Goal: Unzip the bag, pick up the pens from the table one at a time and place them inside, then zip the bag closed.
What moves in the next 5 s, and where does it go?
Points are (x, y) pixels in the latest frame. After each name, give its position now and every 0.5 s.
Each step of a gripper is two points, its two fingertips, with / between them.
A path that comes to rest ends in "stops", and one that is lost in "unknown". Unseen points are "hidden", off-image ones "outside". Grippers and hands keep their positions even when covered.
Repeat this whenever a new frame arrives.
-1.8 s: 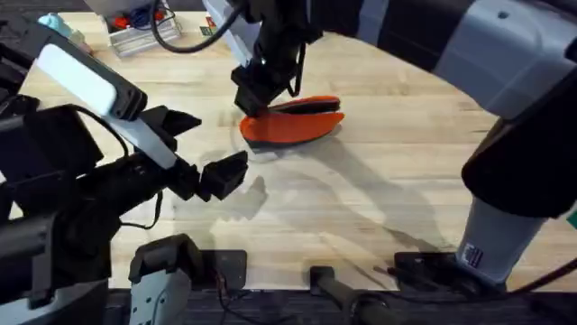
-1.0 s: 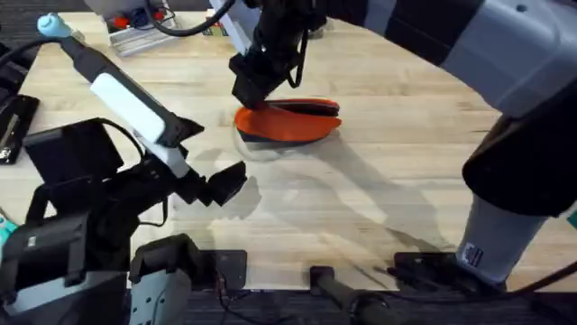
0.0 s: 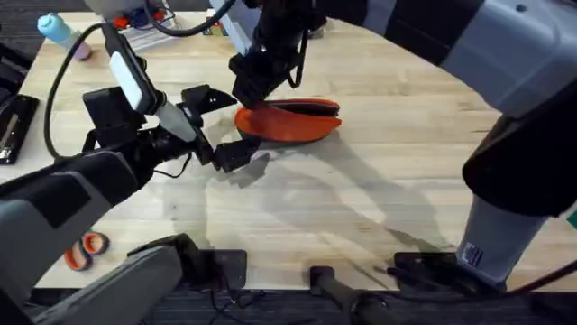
robot's left gripper: (237, 102)/(259, 134) (239, 102)/(260, 135) (244, 105)/(261, 133) (252, 118)/(253, 119) stops
robot's right gripper: (252, 102)/(252, 102) (252, 102)/(252, 102) (254, 104)/(254, 104) (256, 109)/(256, 108) (255, 108)/(255, 108) (256, 103)/(256, 103) (260, 101)/(260, 101) (260, 103)/(260, 103) (262, 102)/(262, 102) (269, 96)/(270, 96) (308, 75)/(308, 75)

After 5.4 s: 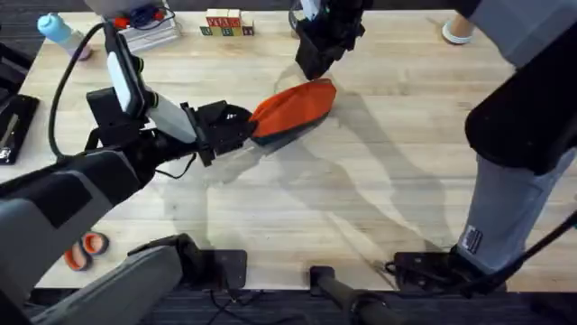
robot's right gripper: (314, 73)/(314, 73) (320, 78)/(320, 78) (333, 74)/(333, 74) (336, 84)/(337, 84) (362, 74)/(362, 74) (362, 78)/(362, 78) (361, 67)/(361, 67) (342, 73)/(374, 61) (333, 62)/(377, 45) (334, 62)/(383, 51) (352, 95)/(401, 85)

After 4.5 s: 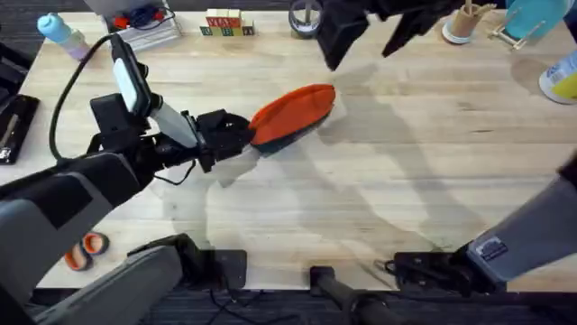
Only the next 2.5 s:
robot's left gripper: (253, 126)/(253, 126) (253, 126)/(253, 126) (248, 116)/(260, 136) (245, 110)/(265, 142) (241, 107)/(263, 138) (214, 92)/(249, 115)
robot's right gripper: (334, 62)/(383, 51) (352, 95)/(401, 85) (358, 102)/(407, 93) stops

